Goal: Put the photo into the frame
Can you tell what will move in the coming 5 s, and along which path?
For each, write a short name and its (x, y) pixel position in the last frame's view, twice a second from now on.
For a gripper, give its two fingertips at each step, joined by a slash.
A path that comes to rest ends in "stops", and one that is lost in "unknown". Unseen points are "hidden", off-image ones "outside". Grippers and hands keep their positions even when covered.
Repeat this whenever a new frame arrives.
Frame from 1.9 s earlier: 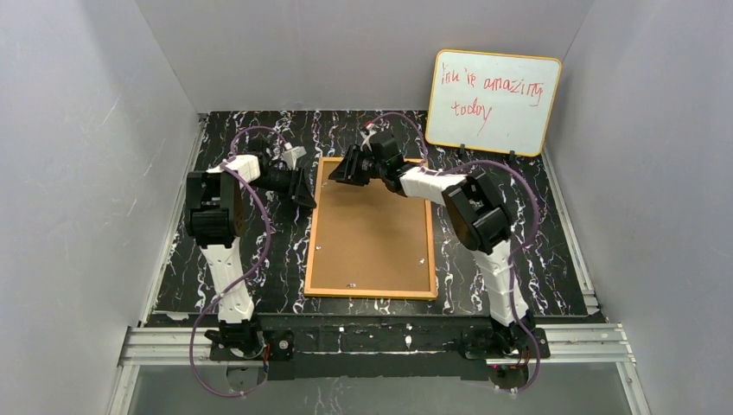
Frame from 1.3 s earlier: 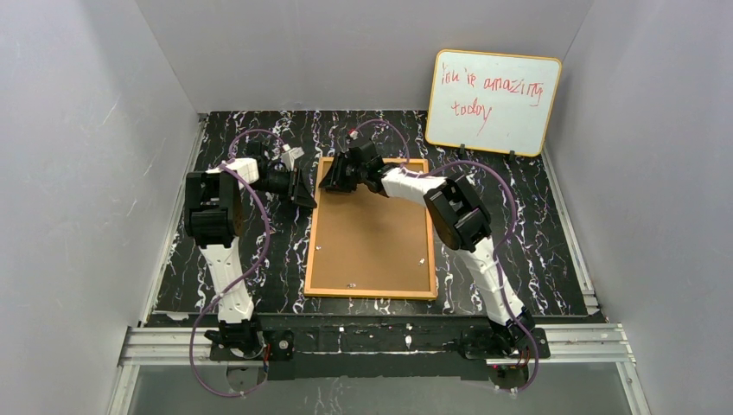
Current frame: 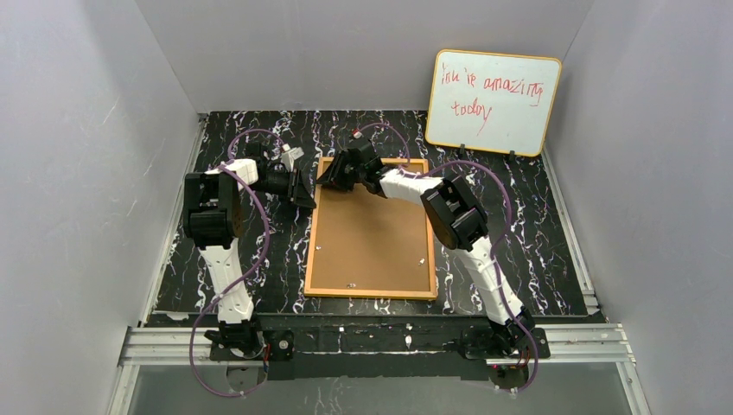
wooden picture frame: (372, 226) (372, 226) (370, 225) (358, 219) (349, 218) (349, 218) (349, 218) (354, 230) (362, 228) stops
robot's left gripper: (315, 207)/(317, 207) (303, 216)/(308, 217) (299, 238)/(305, 242) (306, 251)/(312, 257) (309, 252)/(318, 265) (262, 167)/(277, 174) (262, 175)/(277, 180) (265, 197)/(277, 205) (272, 225)/(282, 235) (283, 236)/(290, 244) (286, 231)/(289, 231)
robot's right gripper: (318, 180)/(325, 184) (378, 156)/(396, 170) (429, 182)/(448, 199) (374, 151)/(392, 164) (351, 154)/(375, 163) (401, 170)/(427, 182) (413, 243)/(437, 259) (416, 231)/(438, 248) (425, 193)/(443, 212) (427, 162)/(445, 178) (355, 178)/(372, 187)

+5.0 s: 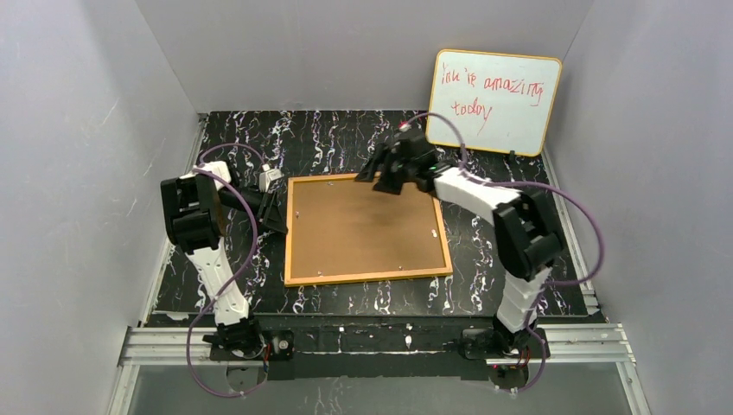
robot's left gripper: (286, 231)/(289, 231) (292, 233)/(293, 232) (300, 238)/(301, 238) (301, 238)/(301, 238) (300, 238)/(301, 238) (300, 238)/(301, 238) (300, 238)/(301, 238) (300, 238)/(301, 238) (299, 238)/(300, 238) (295, 244)/(296, 245) (298, 256)/(299, 257)
robot's right gripper: (357, 177)/(375, 186) (315, 204)/(329, 210) (310, 211)/(324, 217) (301, 214)/(314, 219) (297, 214)/(309, 219) (296, 213)/(308, 219) (296, 213)/(307, 219) (296, 211)/(307, 218) (298, 207)/(312, 217) (418, 154)/(436, 173) (437, 191)/(456, 209)

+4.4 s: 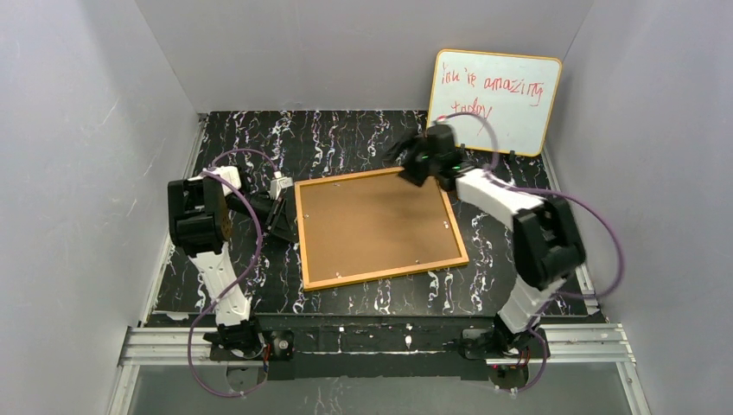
wooden picture frame: (374, 222) (374, 222) (355, 215) (344, 211) (344, 211) (345, 213) (349, 216) (353, 214) (355, 213) (365, 214) (367, 213)
robot's left gripper: (295, 240)/(296, 240) (298, 255)/(300, 256) (289, 265)/(291, 267) (299, 273)/(304, 282) (259, 195)/(269, 201) (253, 197)/(264, 202) (281, 237)/(287, 243) (282, 245)/(285, 248) (292, 247)/(293, 247) (307, 261)/(308, 261) (312, 259)/(313, 258)
robot's right gripper: (379, 158)/(397, 174) (443, 189)/(462, 208) (394, 163)/(414, 177) (368, 148)/(393, 157) (410, 179)/(434, 193) (399, 215)/(418, 234) (396, 177)/(413, 196) (407, 160)/(427, 177) (344, 197)/(364, 208) (323, 219)/(342, 231) (314, 234)/(332, 245)

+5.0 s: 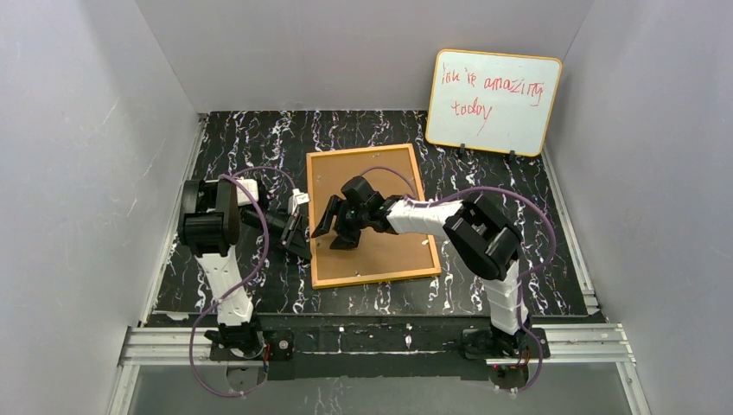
wooden picture frame: (368, 213) (368, 213) (368, 213) (368, 213) (367, 212) (366, 212) (366, 212) (366, 212) (379, 217) stops
robot's left gripper: (311, 258)/(313, 258) (311, 253)/(312, 253) (310, 253)/(312, 253) (312, 254)/(314, 255) (312, 254)/(314, 254) (299, 246)/(302, 248) (298, 209)/(305, 211) (307, 195)/(310, 195) (320, 203)/(322, 203) (325, 209)/(326, 209) (324, 210)/(326, 210)
robot's right gripper: (313, 234)/(331, 245) (307, 234)/(324, 244) (307, 234)/(323, 244) (306, 232)/(320, 243) (306, 232)/(319, 242) (337, 185)/(352, 201) (388, 157)/(406, 173) (348, 158)/(363, 169) (324, 169)/(337, 179) stops

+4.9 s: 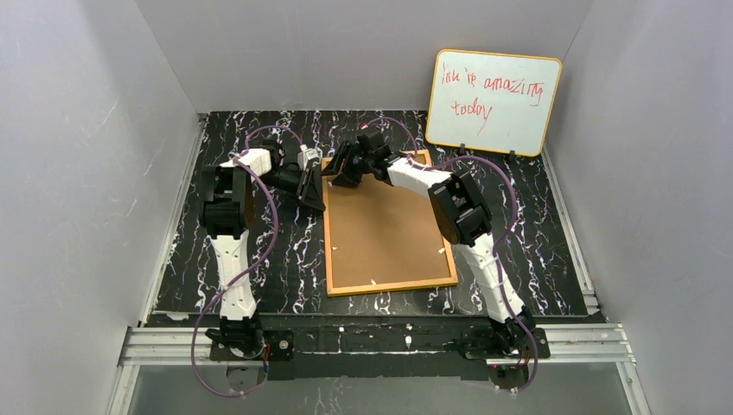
wooden picture frame: (384, 220) (384, 220) (384, 220) (384, 220) (384, 220) (384, 220) (384, 221) (384, 221) (383, 221) (361, 217) (346, 214)
robot's left gripper: (324, 210)/(326, 210) (324, 210)/(326, 210) (324, 210)/(326, 210) (324, 210)/(326, 210) (324, 210)/(325, 210) (324, 211)/(325, 211) (323, 213)/(325, 213) (308, 228)/(313, 231) (314, 250)/(319, 257) (322, 264)/(327, 272) (324, 255)/(326, 266)
robot's right gripper: (321, 173)/(332, 181) (321, 173)/(331, 181) (324, 174)/(334, 180) (322, 178)/(331, 183) (320, 178)/(329, 183) (320, 179)/(328, 183) (317, 176)/(328, 182) (397, 128)/(415, 143) (425, 182)/(445, 200) (366, 152)/(387, 163) (377, 149)/(401, 159)

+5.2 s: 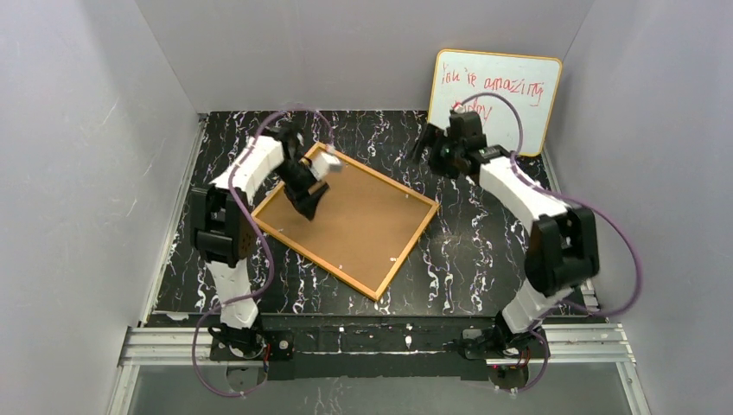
wooden picture frame: (346, 214) (346, 214) (349, 217) (376, 225) stops
robot's left gripper: (307, 209)/(314, 219) (242, 179)/(254, 181) (267, 199)/(275, 202) (298, 243)/(302, 245) (292, 224)/(296, 224) (301, 224)/(303, 224) stops
robot's right gripper: (406, 159)/(432, 171) (417, 227)/(440, 243) (411, 221)/(429, 241) (436, 186)/(456, 207) (394, 171)/(416, 185) (322, 198)/(342, 205) (302, 199)/(320, 205) (297, 200)/(314, 206) (295, 201)/(311, 207) stops

